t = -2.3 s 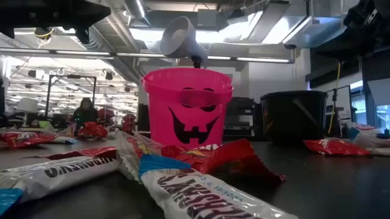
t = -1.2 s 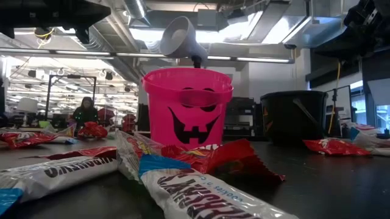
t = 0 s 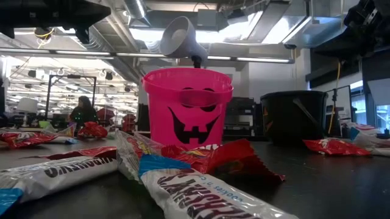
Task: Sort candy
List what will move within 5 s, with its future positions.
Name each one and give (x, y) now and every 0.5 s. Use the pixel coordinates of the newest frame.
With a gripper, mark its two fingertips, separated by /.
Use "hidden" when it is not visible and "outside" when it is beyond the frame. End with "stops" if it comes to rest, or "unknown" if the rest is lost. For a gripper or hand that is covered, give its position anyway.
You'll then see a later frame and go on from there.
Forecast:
red candy packet: (336, 147) (336, 147) (336, 147) (336, 147) (336, 147) (336, 147) (336, 147) (331, 138) (334, 87) (353, 3) hidden
right gripper: (315, 50)/(317, 52) (300, 38)/(302, 41) (285, 27)/(287, 30) (277, 37)/(278, 40) (293, 79)/(289, 78) (320, 110)/(311, 108) (339, 135)/(326, 131) (335, 135)/(325, 131) (328, 124)/(322, 122) outside outside

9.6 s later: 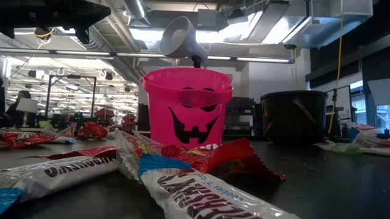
right gripper: outside outside outside outside outside outside (314, 38)/(311, 37) (317, 45)/(313, 44) (336, 79)/(332, 78) (353, 99)/(350, 97) (364, 113)/(360, 111)

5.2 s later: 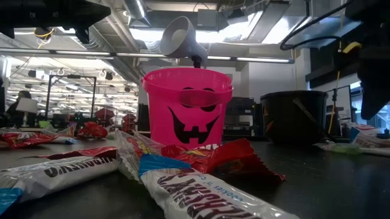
white and blue Hershey's bar: (372, 140) (372, 140) (371, 141) (369, 142) (369, 142) (369, 142) (369, 142) (371, 142) (371, 142) (371, 142) (358, 121)
right gripper: (366, 120)/(363, 118) (372, 131)/(367, 128) (371, 135)/(367, 133) (372, 138)/(367, 135) (371, 129)/(366, 128) (372, 131)/(367, 127) (370, 126)/(366, 120) (349, 80)/(344, 77) (368, 108)/(363, 105) (385, 138)/(380, 135) (371, 123)/(367, 120)

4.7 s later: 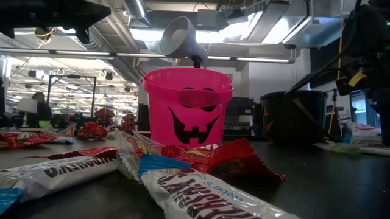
white and blue Hershey's bar: (371, 142) (350, 108) (316, 66) hidden hidden hidden hidden hidden hidden hidden hidden
green candy in clear wrapper: (341, 148) (341, 148) (341, 148) (341, 148) (341, 148) (341, 148) (341, 148) (341, 148) (340, 147) (312, 110) (261, 38)
right gripper: (388, 146)/(383, 142) (360, 108)/(356, 105) (325, 67)/(322, 65) (309, 56)/(302, 55) (324, 59)/(312, 57) (336, 76)/(324, 73) (340, 105)/(330, 103) (342, 133)/(335, 130) (337, 152)/(334, 147) (313, 114)/(310, 110) (263, 41)/(261, 38)

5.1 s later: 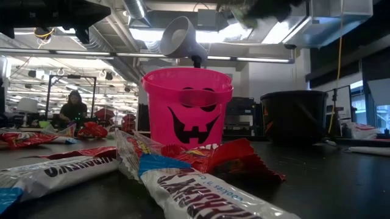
green candy in clear wrapper: (243, 15) (211, 11) (197, 37) hidden hidden hidden hidden hidden hidden hidden hidden
white and blue Hershey's bar: (378, 151) (378, 151) (378, 151) (378, 151) (378, 151) (378, 151) (378, 151) (375, 146) (370, 143) (350, 110) (322, 63)
right gripper: (245, 19)/(243, 16) (206, 9)/(204, 5) (200, 35)/(194, 27) (221, 37)/(213, 26) (295, 40)/(284, 36) (356, 75)/(347, 73) (378, 129)/(369, 123) (374, 155)/(369, 148) (366, 149)/(363, 144) (345, 115)/(342, 110) (316, 66)/(314, 62)

